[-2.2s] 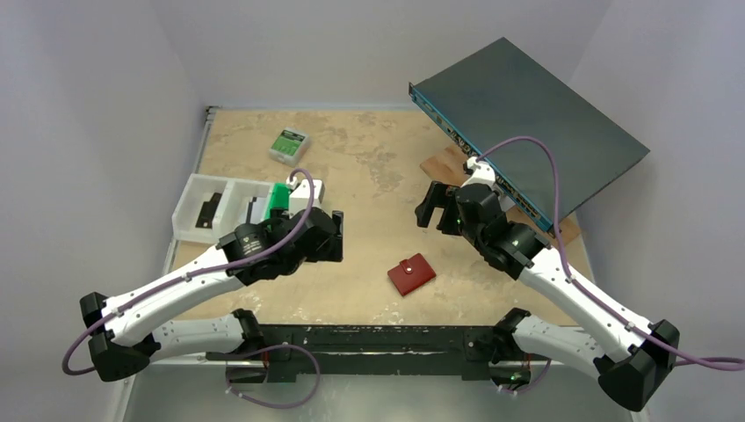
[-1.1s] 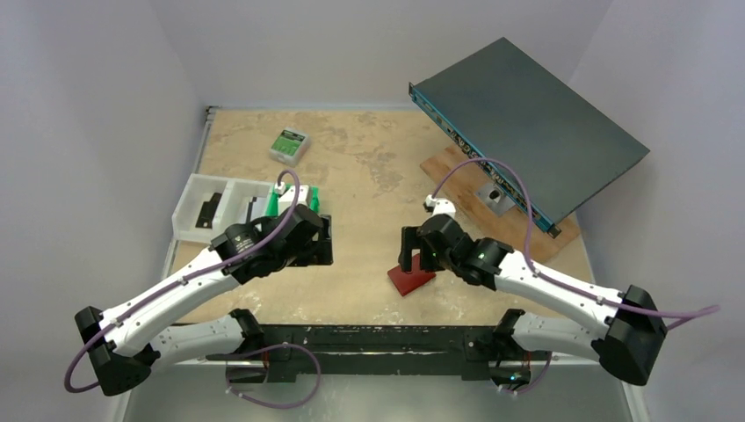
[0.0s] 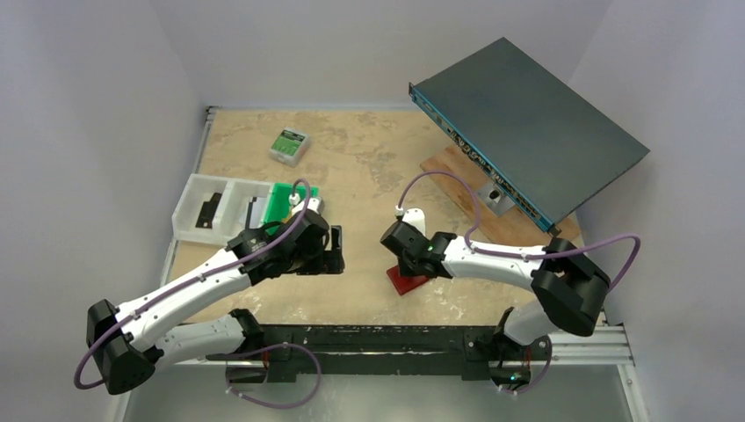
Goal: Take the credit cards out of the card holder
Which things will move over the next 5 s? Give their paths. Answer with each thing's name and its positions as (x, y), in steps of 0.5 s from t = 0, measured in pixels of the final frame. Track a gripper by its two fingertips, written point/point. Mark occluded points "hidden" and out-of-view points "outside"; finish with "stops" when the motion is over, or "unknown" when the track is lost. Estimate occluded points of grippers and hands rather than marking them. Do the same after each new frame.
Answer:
red card holder: (410, 274) (395, 277) (387, 279) (387, 279) (387, 279) (388, 280) (388, 280) (381, 284) (375, 288) (375, 282) (378, 276)
robot's left gripper: (309, 266)/(343, 264) (330, 274)/(347, 273) (353, 276)/(361, 275) (350, 289)/(350, 289) (346, 287)/(346, 287) (351, 288)/(351, 288) (360, 290)/(360, 290) (368, 285)/(368, 285) (363, 282)/(363, 282) (351, 265)/(352, 265) (347, 264)/(349, 264)
robot's right gripper: (405, 266)/(408, 266) (393, 268)/(394, 268) (376, 267)/(376, 267) (379, 265)/(388, 263) (378, 270)/(385, 267) (381, 272)/(390, 269) (386, 272)/(386, 272) (379, 274)/(379, 274) (387, 277)/(387, 277) (389, 266)/(389, 266) (379, 263)/(379, 263)

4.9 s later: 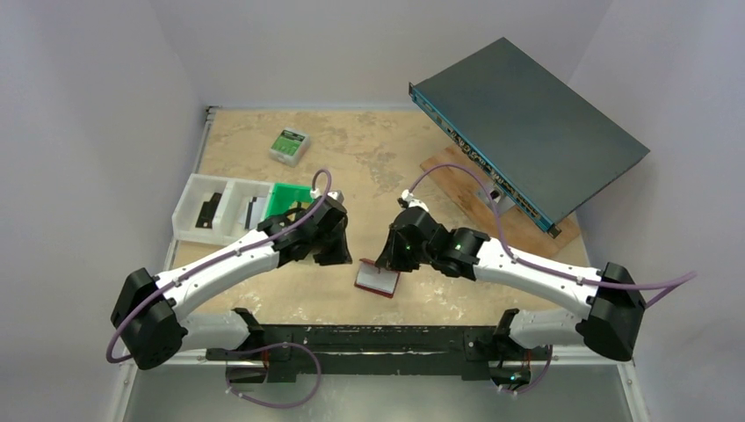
red card holder: (377, 277) (381, 274) (377, 276) (364, 279) stops
robot's left gripper: (348, 260)/(350, 260) (349, 276)/(350, 275) (353, 278)/(354, 278) (354, 281)/(355, 281) (358, 280)/(359, 280) (350, 271)/(351, 271) (340, 279)/(341, 279) (344, 282)/(344, 282) (365, 276)/(365, 276) (373, 277)/(377, 276) (362, 271)/(366, 270)
robot's right gripper: (378, 263)/(378, 263) (411, 258)/(411, 258) (413, 274)/(413, 274) (405, 281)/(407, 281) (378, 260)/(388, 260) (361, 271)/(363, 270) (387, 288)/(387, 288) (382, 287)/(382, 287) (382, 285)/(382, 285) (384, 268)/(385, 268) (374, 270)/(374, 270)

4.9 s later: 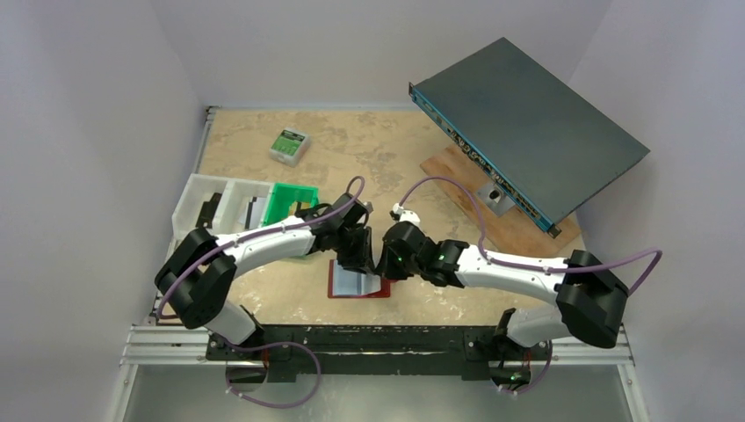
robot's left gripper: (370, 272)/(374, 271) (338, 273)/(342, 273) (341, 279)/(342, 279) (344, 279)/(345, 279) (358, 281)/(359, 280) (363, 281)/(364, 281) (364, 281)/(365, 281) (352, 274)/(357, 274) (344, 274)/(345, 274) (348, 275)/(348, 275) (372, 272)/(372, 272)
robot's right gripper: (376, 271)/(377, 271) (366, 267)/(366, 267) (376, 279)/(376, 279) (381, 289)/(381, 289) (381, 287)/(381, 287) (364, 272)/(365, 272) (368, 289)/(368, 289) (362, 289)/(362, 289) (362, 289)/(362, 289) (366, 286)/(367, 287) (371, 273)/(373, 273)

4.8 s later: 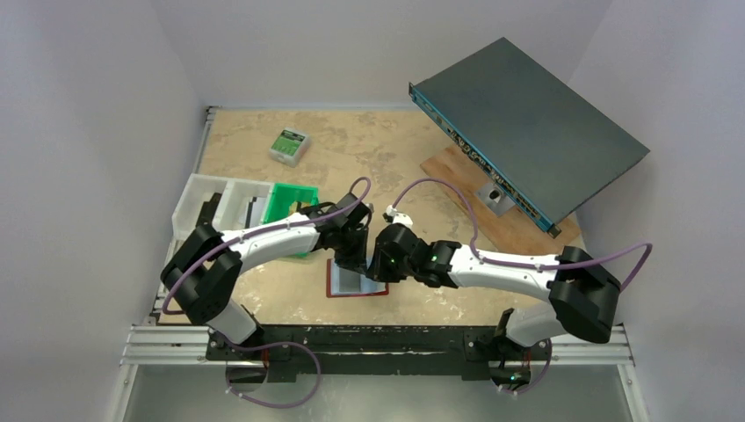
robot's left gripper: (366, 272)/(366, 272) (374, 275)/(375, 275) (358, 262)/(361, 262) (334, 276)/(334, 276) (337, 277)/(337, 277) (337, 277)/(337, 277) (336, 277)/(336, 277) (334, 277)/(334, 277) (333, 277)/(333, 277) (335, 279)/(335, 279) (345, 278)/(345, 278)

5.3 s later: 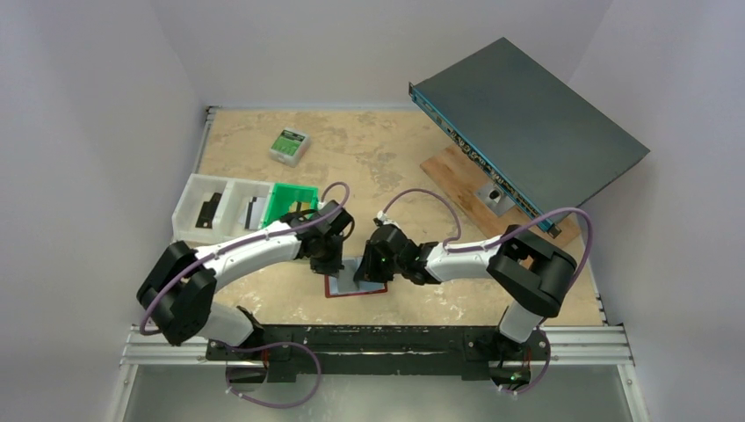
dark gray credit card: (348, 276) (354, 275) hidden hidden hidden hidden (360, 276) (367, 276) (375, 276) stops
robot's left gripper: (337, 275)/(337, 275) (324, 285)/(324, 285) (325, 279)/(325, 279) (325, 279)/(325, 279) (327, 279)/(327, 279) (331, 277)/(331, 277) (341, 274)/(341, 274) (357, 271)/(357, 271) (367, 270)/(367, 270) (360, 276)/(360, 276) (361, 276)/(363, 276)
robot's right gripper: (357, 277)/(359, 277) (354, 273)/(368, 272) (350, 280)/(371, 274) (346, 280)/(367, 273) (346, 281)/(359, 277) (351, 280)/(364, 279) (350, 283)/(362, 282) (349, 276)/(370, 276) (379, 275)/(389, 275) (381, 271)/(381, 271) (386, 275)/(386, 275)

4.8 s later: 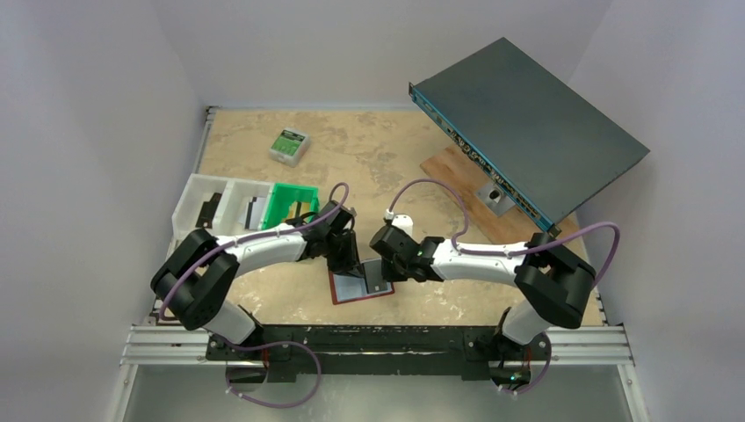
dark gray credit card: (375, 276) (374, 276) (371, 276) (363, 276) (363, 276) (363, 276) (362, 275) (359, 276) stops
robot's left gripper: (362, 275)/(363, 275) (361, 276)/(365, 275) (361, 276)/(365, 275) (353, 277)/(357, 276) (354, 277)/(358, 275) (354, 277)/(356, 276) (356, 276)/(356, 276) (350, 278)/(350, 278) stops
robot's right gripper: (385, 274)/(385, 274) (383, 274)/(383, 274) (380, 275)/(380, 275) (372, 275)/(372, 275) stops

